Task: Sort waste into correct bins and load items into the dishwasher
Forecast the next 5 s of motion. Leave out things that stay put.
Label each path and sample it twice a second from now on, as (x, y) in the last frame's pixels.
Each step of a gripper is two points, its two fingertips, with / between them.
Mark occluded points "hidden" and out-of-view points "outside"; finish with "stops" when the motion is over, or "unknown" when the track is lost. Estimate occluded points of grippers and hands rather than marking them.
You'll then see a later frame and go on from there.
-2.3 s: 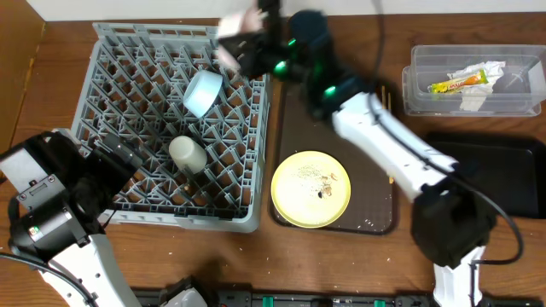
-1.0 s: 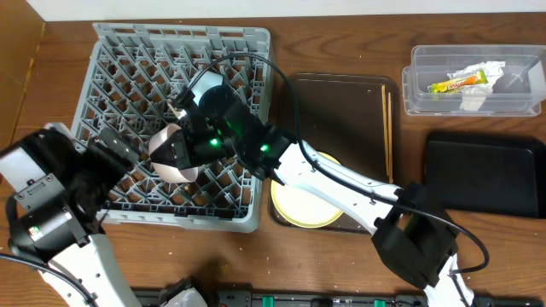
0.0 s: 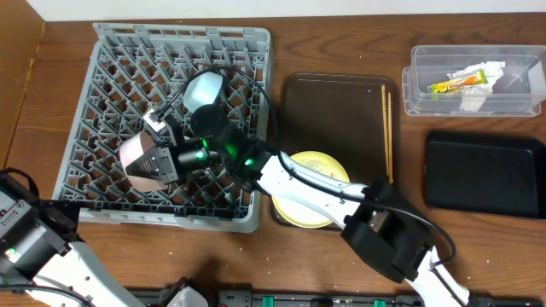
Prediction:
pink bowl: (143, 162) (144, 180) (141, 180) (141, 169) (143, 170) (153, 173) (166, 175) (178, 181) (189, 187) (195, 188) (198, 188)
right gripper: (126, 170)/(131, 171) (127, 187)/(132, 188) (124, 186)/(129, 186) (124, 172)/(128, 173) (125, 171)/(130, 173) (134, 175)/(138, 177) (151, 181)/(157, 181) (172, 169)/(182, 174) (182, 162)/(195, 167) (188, 184)/(200, 188) (196, 182)/(211, 185)

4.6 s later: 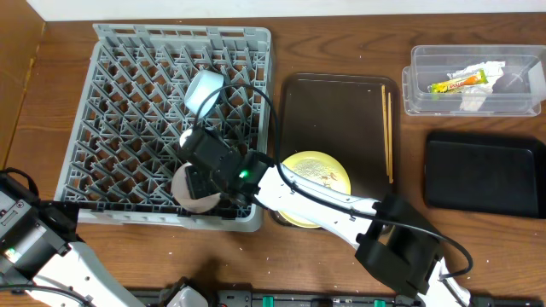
wooden chopstick: (386, 130) (386, 130) (386, 130) (386, 130) (386, 130) (384, 131) (374, 134) (364, 136) (284, 84) (245, 123) (256, 136)
right gripper: (189, 189)/(201, 193) (198, 181)/(213, 182) (242, 143)/(246, 118) (331, 138)/(332, 111) (362, 133)/(365, 106) (367, 127)/(370, 103) (364, 127)/(368, 115) (361, 126)/(367, 126) (282, 88)/(287, 86) (243, 114)/(248, 113) (282, 117)/(295, 118)

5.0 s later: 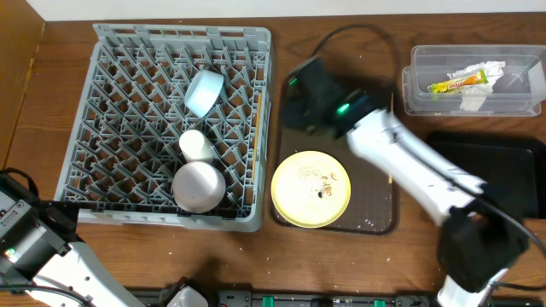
wooden chopstick: (391, 138) (391, 138) (389, 138) (380, 135) (355, 121) (280, 80) (238, 104) (249, 110) stops
right gripper: (282, 117)/(295, 118) (339, 124)/(358, 126) (373, 130)/(393, 133) (372, 130)/(384, 132) (351, 120)/(357, 120) (276, 88)/(282, 88) (234, 109)/(240, 110) (251, 106)/(264, 109) (304, 123)/(318, 125) (333, 149)/(343, 148) (340, 164)/(346, 162)

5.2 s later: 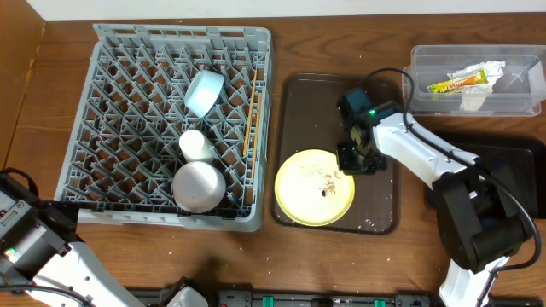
yellow plate: (315, 188) (340, 175) (345, 172) (345, 173) (346, 173) (346, 173) (350, 166) (358, 160) (374, 154) (415, 142) (461, 156)
rice and food scraps: (318, 184) (343, 172) (348, 170) (349, 170) (350, 170) (351, 171) (355, 165) (364, 160) (381, 156) (421, 145) (464, 164)
right gripper: (341, 165)/(346, 163) (372, 136)/(383, 139) (325, 148)/(337, 145) (310, 163)/(322, 157) (308, 176)/(319, 167) (305, 189)/(316, 177) (312, 179)/(318, 172) (322, 167)/(326, 163) (337, 154)/(340, 151) (378, 126)/(381, 123) (439, 129)/(444, 125)

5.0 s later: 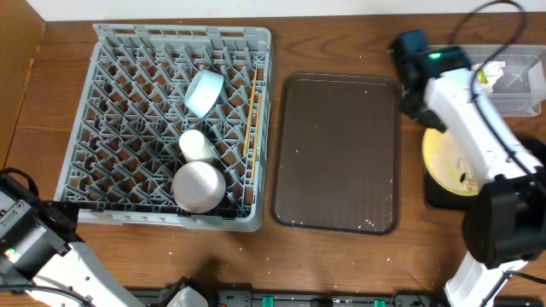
yellow plate: (461, 156) (488, 159) (490, 155) (499, 154) (497, 151) (498, 147) (498, 143) (494, 140) (488, 129) (433, 94) (342, 44)
rice and food scraps: (464, 164) (495, 172) (499, 173) (505, 175) (507, 182) (506, 182) (501, 179) stops
right gripper: (439, 129)/(444, 125) (481, 125)/(486, 123) (490, 116)/(495, 118) (501, 113)/(504, 117) (499, 109)/(502, 113) (501, 107)/(504, 110) (505, 106)/(509, 109) (507, 106)/(511, 109) (508, 98)/(511, 101) (450, 64)/(453, 67) (352, 16)/(355, 20)

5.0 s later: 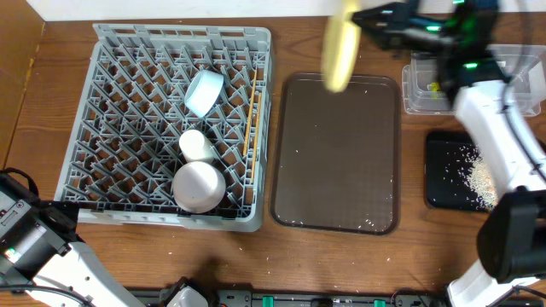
yellow plate: (342, 44) (242, 61) (249, 85) (246, 85) stops
right gripper: (352, 16)/(355, 20) (240, 41)/(243, 45) (240, 56)/(244, 61) (323, 71)/(326, 59) (388, 111)/(389, 82) (402, 176)/(403, 142) (400, 203)/(400, 170) (396, 212)/(392, 179) (408, 204)/(419, 182) (434, 183)/(474, 179) (450, 173)/(507, 178)

